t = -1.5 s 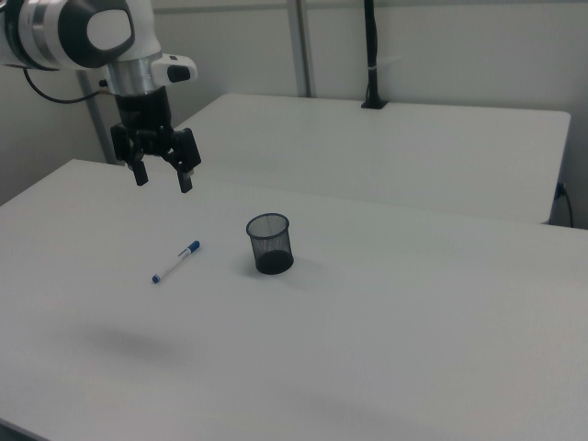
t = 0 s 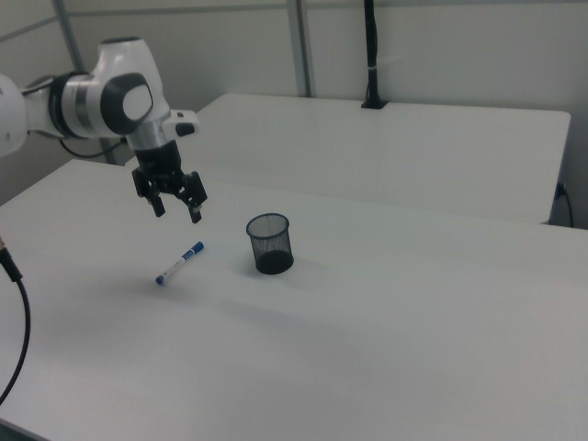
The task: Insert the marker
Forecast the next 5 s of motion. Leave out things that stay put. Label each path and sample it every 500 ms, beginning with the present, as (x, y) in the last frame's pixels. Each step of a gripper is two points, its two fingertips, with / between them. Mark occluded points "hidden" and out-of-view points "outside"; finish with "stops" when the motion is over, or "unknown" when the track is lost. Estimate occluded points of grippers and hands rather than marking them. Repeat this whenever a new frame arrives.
blue and white marker: (180, 263) (179, 263) (179, 263) (187, 249) (202, 227) (220, 211) (247, 206) (274, 201) (277, 210) (274, 226) (271, 236)
gripper: (197, 221)/(164, 215) (211, 241)/(184, 232) (208, 252)/(187, 245) (199, 251)/(193, 250) (207, 241)/(202, 239) (242, 183)/(237, 181) (278, 178)/(274, 175) (295, 186)/(290, 183) (297, 193)/(292, 190) (300, 193)/(283, 183) (250, 187)/(225, 179)

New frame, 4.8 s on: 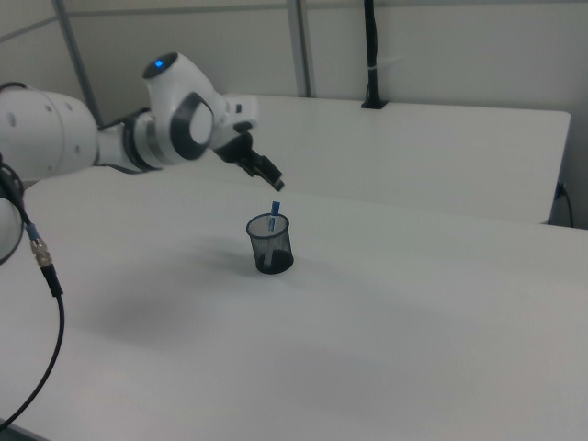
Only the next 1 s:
gripper: (283, 187)/(258, 174) (219, 183)/(190, 180) (197, 190)/(163, 185)

